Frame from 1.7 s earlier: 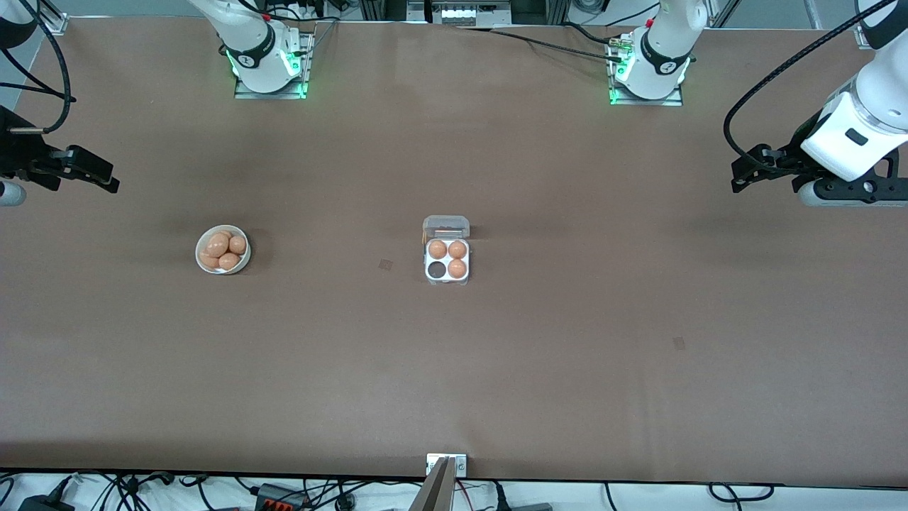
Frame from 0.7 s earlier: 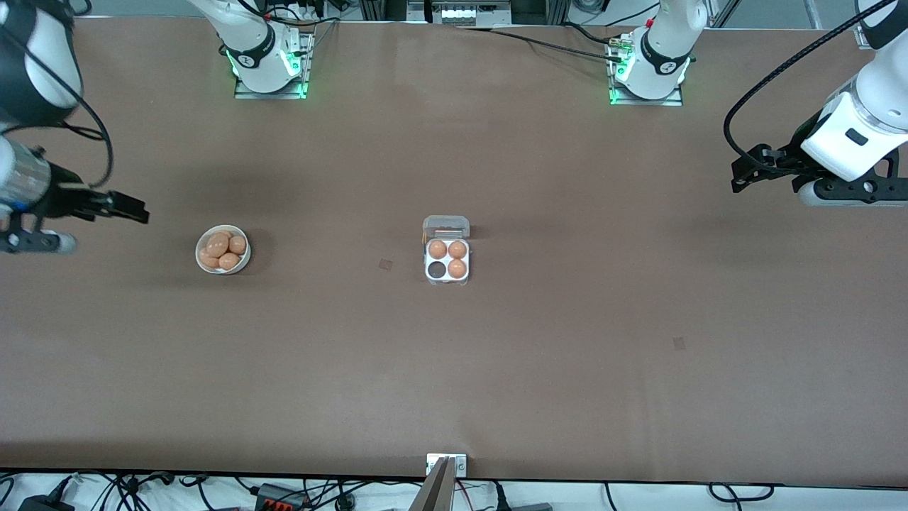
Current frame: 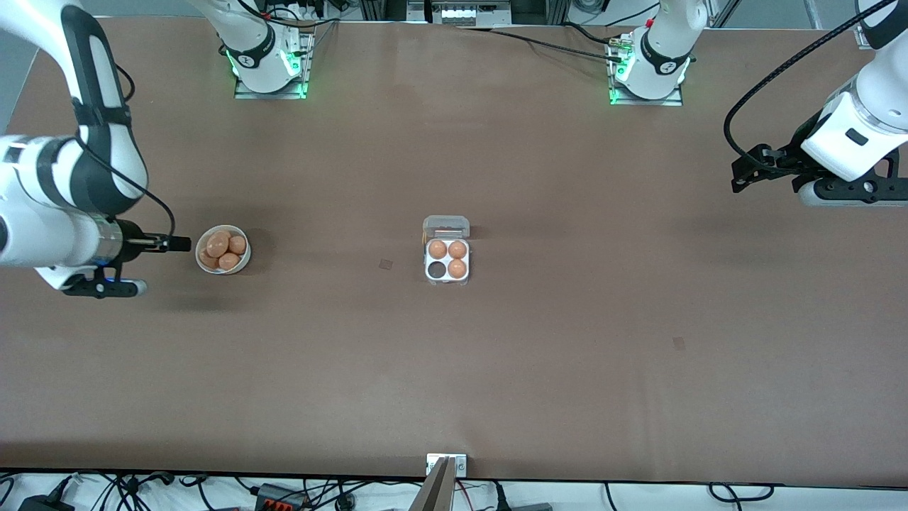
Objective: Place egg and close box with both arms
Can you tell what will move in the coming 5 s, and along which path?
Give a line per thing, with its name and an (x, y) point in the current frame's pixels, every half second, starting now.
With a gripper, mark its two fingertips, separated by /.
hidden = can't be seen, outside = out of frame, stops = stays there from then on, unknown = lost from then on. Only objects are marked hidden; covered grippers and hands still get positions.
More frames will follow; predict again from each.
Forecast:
brown egg: (217, 246) (217, 246) (217, 246) (217, 246) (217, 246) (217, 246) (222, 254) (232, 270) (260, 286) (356, 283) (402, 280)
robot's right gripper: (144, 243)/(187, 245) (167, 242)/(206, 249) (191, 238)/(225, 248) (193, 237)/(225, 247) (195, 239)/(224, 249) (202, 240)/(224, 247) (206, 241)/(222, 246) (193, 255)/(212, 258) (252, 287)/(273, 282) (347, 290)/(366, 282) (407, 287)/(426, 280)

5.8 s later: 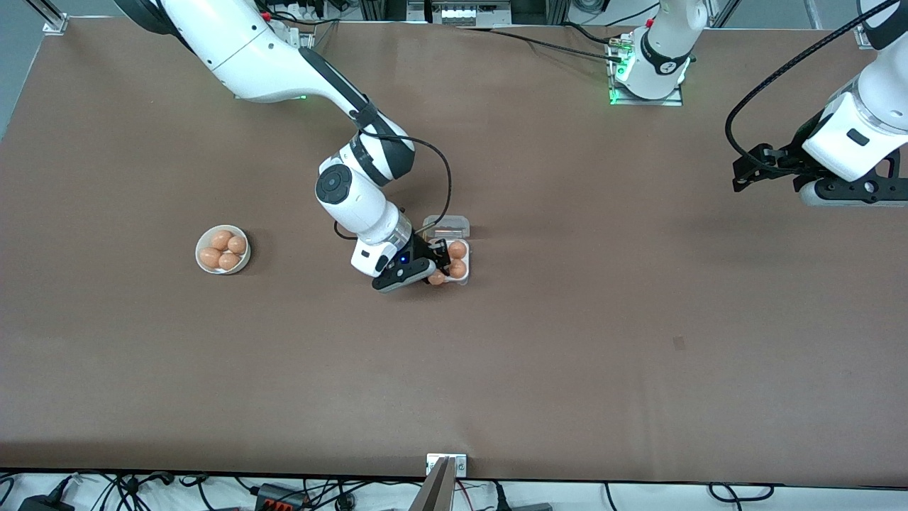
robot's left gripper: (736, 187)/(793, 187) (736, 187)/(793, 187) (736, 187)/(793, 187) (736, 187)/(793, 187) (736, 186)/(792, 187) (712, 181)/(765, 188) (639, 186)/(672, 194) (573, 187)/(587, 192) (507, 182)/(511, 183) (447, 173)/(448, 174) (435, 185)/(437, 185)
robot's right gripper: (429, 280)/(446, 273) (428, 278)/(445, 271) (423, 276)/(448, 268) (410, 277)/(446, 267) (313, 266)/(358, 263) (228, 276)/(275, 278) (138, 273)/(188, 281) (45, 249)/(100, 254) (60, 219)/(114, 223) (67, 209)/(121, 212) (64, 211)/(118, 213)

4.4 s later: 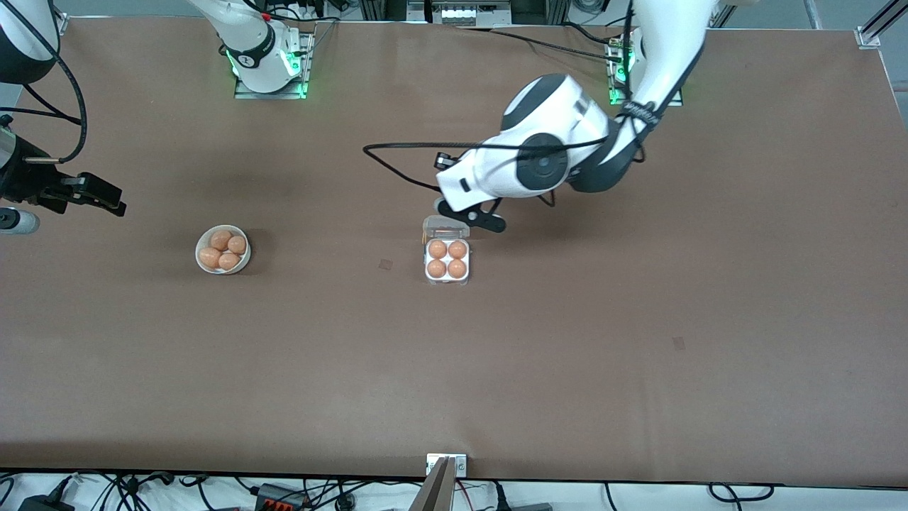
robot's left gripper: (454, 173)/(456, 174) (432, 181)/(433, 181) (436, 192)/(438, 193) (449, 208)/(451, 208) (445, 220)/(446, 220) (445, 238)/(446, 238) (473, 261)/(474, 261) (532, 260)/(552, 262) (620, 257)/(651, 257) (670, 248)/(713, 247) (726, 226)/(779, 223)

